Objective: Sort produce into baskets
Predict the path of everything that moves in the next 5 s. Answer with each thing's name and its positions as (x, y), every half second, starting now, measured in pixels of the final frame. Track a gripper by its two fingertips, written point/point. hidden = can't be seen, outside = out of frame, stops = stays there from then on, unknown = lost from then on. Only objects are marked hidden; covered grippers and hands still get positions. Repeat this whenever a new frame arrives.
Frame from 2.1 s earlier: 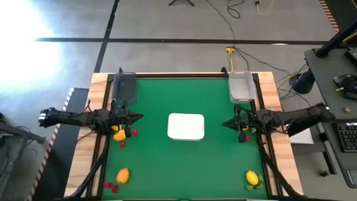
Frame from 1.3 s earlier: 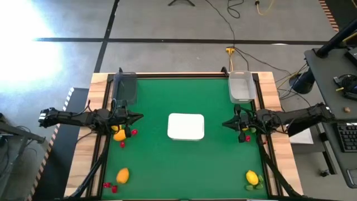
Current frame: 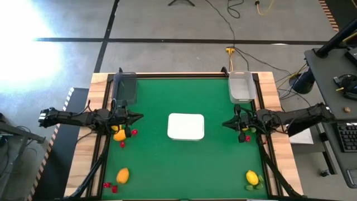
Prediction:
robot's left gripper: (144, 116)/(144, 116) (144, 115)/(144, 115) (140, 107)/(140, 107) (135, 107)/(135, 107) (144, 111)/(144, 111) (139, 124)/(142, 127) (135, 131)/(138, 135) (132, 131)/(136, 135) (137, 129)/(139, 133) (138, 130)/(139, 133) (134, 129)/(137, 135)

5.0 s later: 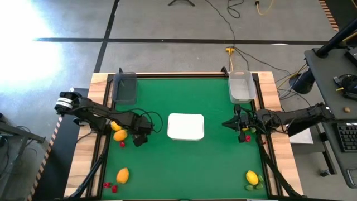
robot's left gripper: (134, 129)/(137, 135) (134, 130)/(137, 135) (140, 133)/(142, 136) (176, 128)/(177, 132) (180, 125)/(182, 129) (181, 126)/(182, 131) (178, 125)/(180, 134) (137, 149)/(140, 159) (121, 145)/(127, 151) (118, 143)/(126, 146) (120, 143)/(128, 145)

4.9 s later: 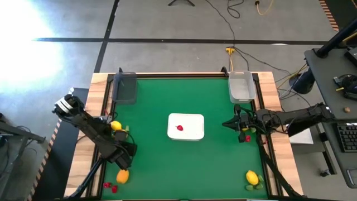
robot's left gripper: (119, 143)/(127, 145) (123, 147)/(126, 148) (151, 145)/(152, 147) (183, 123)/(183, 125) (191, 125)/(191, 126) (190, 123)/(190, 125) (190, 118)/(191, 123) (191, 113)/(192, 119) (187, 109)/(188, 116) stops
robot's right gripper: (222, 125)/(222, 125) (222, 125)/(222, 125) (222, 125)/(222, 125) (222, 125)/(222, 125) (223, 120)/(223, 120) (218, 111)/(218, 110) (219, 114)/(219, 114) (235, 137)/(239, 132) (247, 145)/(251, 137) (250, 145)/(250, 137) (244, 145)/(243, 137)

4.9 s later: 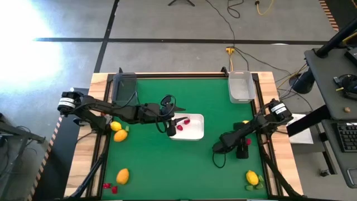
robot's left gripper: (186, 110)/(187, 117) (186, 111)/(187, 117) (186, 111)/(187, 117) (185, 110)/(186, 117) (185, 110)/(186, 117) (178, 111)/(179, 118) (163, 109)/(164, 116) (161, 110)/(162, 117) (164, 111)/(165, 118) (163, 112)/(164, 118) (158, 133)/(157, 139)
robot's right gripper: (246, 145)/(245, 137) (247, 147)/(247, 138) (247, 149)/(243, 141) (250, 147)/(247, 141) (248, 145)/(247, 141) (218, 136)/(218, 133) (190, 127)/(190, 125) (187, 128)/(187, 126) (188, 129)/(188, 127) (189, 129)/(189, 123) (186, 122)/(186, 113)

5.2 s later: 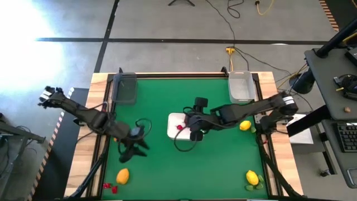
orange mango: (123, 176) (123, 176) hidden hidden hidden (124, 175) (126, 174) (129, 173) hidden hidden (129, 171)
robot's left gripper: (149, 151)/(147, 157) (137, 165)/(137, 169) (122, 191)/(124, 197) (112, 188)/(117, 195) (106, 189)/(112, 196) (105, 188)/(111, 195) (119, 185)/(123, 194) (140, 182)/(143, 191) (139, 179)/(142, 188) (137, 180)/(140, 188) (137, 183)/(140, 189)
robot's right gripper: (187, 121)/(188, 112) (188, 127)/(189, 118) (180, 154)/(180, 144) (185, 177)/(185, 167) (187, 181)/(187, 171) (187, 181)/(187, 171) (185, 178)/(186, 168) stops

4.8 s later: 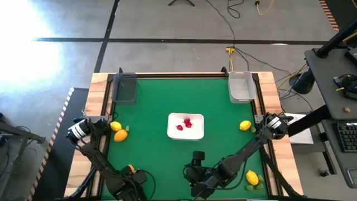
robot's left gripper: (136, 183)/(140, 191) (138, 181)/(140, 184) (163, 162)/(163, 164) (188, 130)/(188, 131) (185, 126)/(186, 127) (186, 126)/(187, 129) (182, 127)/(184, 132) (157, 171)/(159, 178) (130, 200)/outside (131, 190)/(132, 197) (131, 182)/(132, 188)
robot's right gripper: (184, 176)/(185, 166) (184, 176)/(185, 166) (189, 173)/(189, 163) (207, 176)/(208, 167) (211, 176)/(211, 166) (212, 170)/(212, 161) (210, 168)/(210, 158) (203, 167)/(204, 157) (195, 168)/(196, 158) (194, 174)/(194, 164) (194, 175)/(194, 166)

